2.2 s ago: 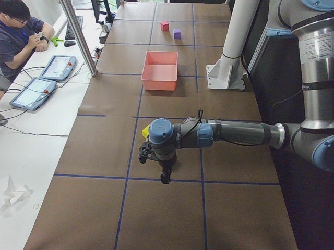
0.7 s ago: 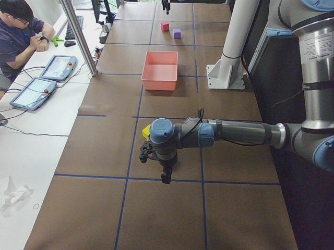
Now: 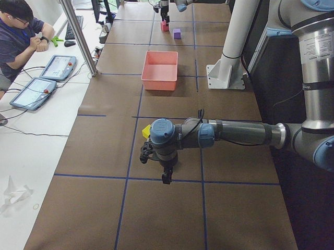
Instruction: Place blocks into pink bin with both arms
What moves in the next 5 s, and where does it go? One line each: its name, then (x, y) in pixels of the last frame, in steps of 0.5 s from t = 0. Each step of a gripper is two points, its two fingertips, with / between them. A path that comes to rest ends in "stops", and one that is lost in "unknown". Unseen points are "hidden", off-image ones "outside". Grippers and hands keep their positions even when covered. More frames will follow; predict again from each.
red block: (165, 26) (161, 26) (157, 26) (159, 33) (162, 44) (166, 56) (166, 70) stops
yellow block: (149, 133) (149, 133) (149, 133) hidden hidden hidden (149, 133) (149, 133) (149, 133) (149, 131) (147, 123)
robot's left gripper: (169, 181)/(173, 162) (169, 181)/(173, 162) (169, 181)/(173, 162) (168, 179)/(172, 161) (157, 171)/(163, 154) (143, 158)/(153, 143) (142, 144)/(152, 131) (143, 137)/(153, 125) (145, 136)/(154, 125) (148, 139)/(156, 128) (149, 134)/(154, 128)
robot's right gripper: (168, 27)/(164, 23) (166, 30)/(164, 27) (161, 30)/(158, 27) (156, 34)/(155, 31) (160, 49)/(161, 46) (169, 62)/(171, 57) (168, 57)/(170, 50) (167, 46)/(167, 40) stops

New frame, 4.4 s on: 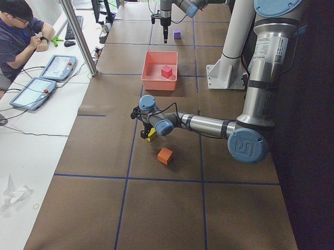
purple block: (177, 34) (177, 34) (177, 34) (177, 34) (177, 34) hidden hidden hidden hidden (175, 32) (170, 33)
yellow block: (149, 133) (147, 124) (145, 116) (151, 93) (157, 69) (162, 72) (167, 76) (171, 79) stops
robot's left gripper: (147, 138)/(156, 128) (149, 136)/(155, 129) (145, 119)/(149, 113) (147, 89)/(149, 82) (159, 74)/(160, 68) (163, 74)/(165, 65) (163, 73)/(165, 64) (163, 73)/(165, 64) (163, 74)/(165, 64) (160, 78)/(165, 70) (151, 91)/(160, 82)
robot's right gripper: (166, 44)/(166, 38) (166, 44)/(166, 38) (166, 42)/(165, 36) (167, 33)/(164, 28) (172, 29)/(168, 24) (176, 28)/(173, 23) (176, 32)/(175, 27) (179, 36)/(178, 30) (181, 37)/(179, 34) (178, 36)/(177, 33) (172, 35)/(172, 32)

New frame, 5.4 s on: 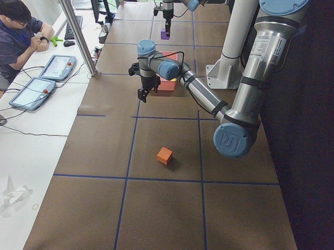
purple block: (165, 34) (167, 46) (170, 57) (168, 63) stops
orange block: (165, 156) (165, 156) (165, 156) (165, 156) (165, 156) (165, 156) (165, 156) (164, 155) (161, 149) (158, 144) (156, 136)
robot's left gripper: (145, 102)/(156, 93) (145, 108)/(155, 98) (145, 110)/(156, 100) (148, 118)/(158, 108) (151, 142)/(161, 132) (158, 157)/(167, 144) (160, 160)/(168, 147) (163, 162)/(170, 149) (165, 162)/(171, 149) (161, 155)/(166, 147) (152, 133)/(157, 126)
robot's right gripper: (169, 38)/(170, 34) (169, 51)/(170, 48) (169, 59)/(171, 54) (166, 52)/(167, 45) (165, 47)/(166, 41) (165, 47)/(167, 40) stops

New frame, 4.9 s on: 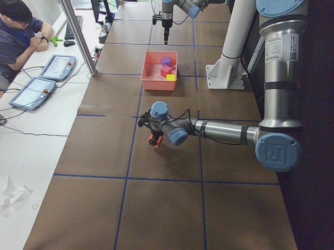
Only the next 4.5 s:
orange block: (156, 140) (157, 120) (158, 100) (160, 81) stops
robot's left gripper: (154, 140)/(158, 132) (147, 99)/(151, 92) (158, 73)/(159, 67) (158, 69)/(159, 60) (153, 81)/(157, 72) (140, 105)/(148, 94) (137, 139)/(146, 126) (154, 171)/(160, 154) (159, 179)/(164, 160) (165, 182)/(169, 163)
robot's right gripper: (167, 45)/(168, 39) (167, 45)/(168, 39) (167, 45)/(167, 38) (164, 40)/(164, 34) (162, 31)/(160, 25) (162, 14)/(159, 9) (168, 1)/outside outside stops

